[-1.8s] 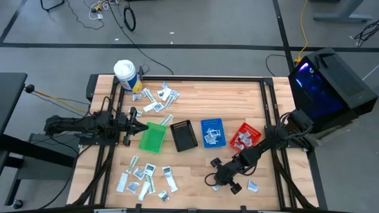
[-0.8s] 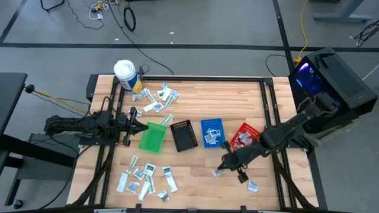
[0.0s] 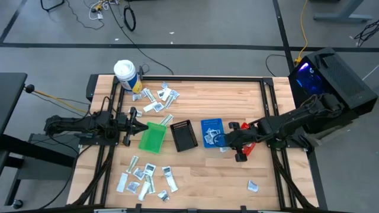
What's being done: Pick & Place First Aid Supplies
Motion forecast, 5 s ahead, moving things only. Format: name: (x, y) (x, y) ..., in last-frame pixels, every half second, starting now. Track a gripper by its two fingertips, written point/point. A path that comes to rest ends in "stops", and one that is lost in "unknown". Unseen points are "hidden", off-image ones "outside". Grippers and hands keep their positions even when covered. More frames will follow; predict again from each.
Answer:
small white packet: (224, 148) (236, 142) (242, 138) stops
robot's right gripper: (226, 146)/(226, 146) (237, 139)/(237, 139) (245, 136)/(245, 136) (243, 139)/(244, 137) (242, 148)/(243, 140) (245, 169)/(241, 160) (254, 184)/(249, 174) (257, 189)/(256, 178) (252, 195)/(252, 182) (251, 196)/(251, 183) (254, 194)/(254, 182)

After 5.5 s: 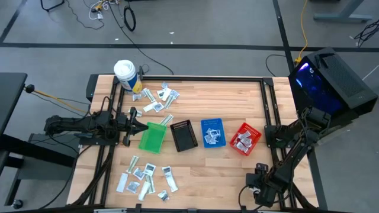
robot's right gripper: (254, 195)/(255, 179) (251, 193)/(252, 177) (250, 194)/(251, 178) (251, 193)/(252, 178) (252, 193)/(252, 177) (252, 197)/(251, 180) (252, 196)/(251, 181) (252, 194)/(252, 184) stops

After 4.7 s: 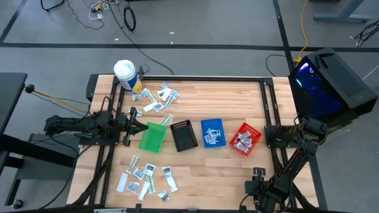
robot's right gripper: (252, 193)/(252, 185) (248, 193)/(247, 185) (227, 185)/(226, 177) (209, 155)/(210, 148) (208, 134)/(210, 127) (213, 134)/(215, 128) (209, 134)/(211, 125) (196, 125)/(200, 116) (204, 123)/(204, 117) (215, 127)/(215, 127) (224, 130)/(224, 130)

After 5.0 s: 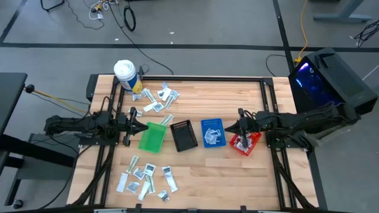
robot's left gripper: (148, 127)/(148, 128) (148, 127)/(148, 128) (148, 127)/(148, 128) (148, 127)/(148, 128) (148, 127)/(148, 128) (148, 127)/(148, 128) (148, 127)/(148, 128) (148, 127)/(148, 128) (148, 127)/(148, 128) (139, 119)/(139, 121) (138, 112)/(138, 112)
robot's right gripper: (224, 130)/(224, 130) (230, 132)/(230, 132) (232, 132)/(232, 132) (233, 131)/(233, 131) (235, 128)/(235, 128) (238, 126)/(238, 126) stops

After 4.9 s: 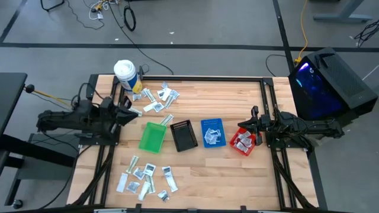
robot's left gripper: (138, 115)/(138, 115) (145, 101)/(145, 101) (153, 94)/(153, 94) (162, 100)/(162, 100) (163, 86)/(163, 87) (162, 81)/(162, 82) (162, 77)/(163, 80) (163, 84)/(167, 93) (163, 93)/(166, 104) (159, 98)/(165, 108) (158, 98)/(165, 108)

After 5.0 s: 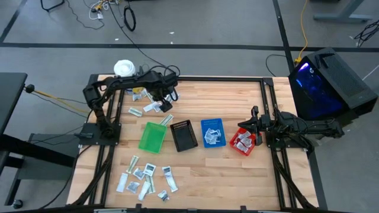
grey and white square packet: (159, 107) (159, 107) (159, 107) (159, 107) (162, 105) (162, 103) (162, 101) (162, 99) hidden hidden (177, 128)
robot's left gripper: (158, 98)/(165, 108) (157, 103)/(163, 112) (158, 103)/(164, 111) (158, 103)/(164, 112) (159, 105)/(163, 110) (159, 106)/(162, 110) (158, 102)/(161, 106) (160, 103)/(163, 108) (169, 106)/(171, 111) (176, 119)/(177, 125) (182, 127)/(182, 134)

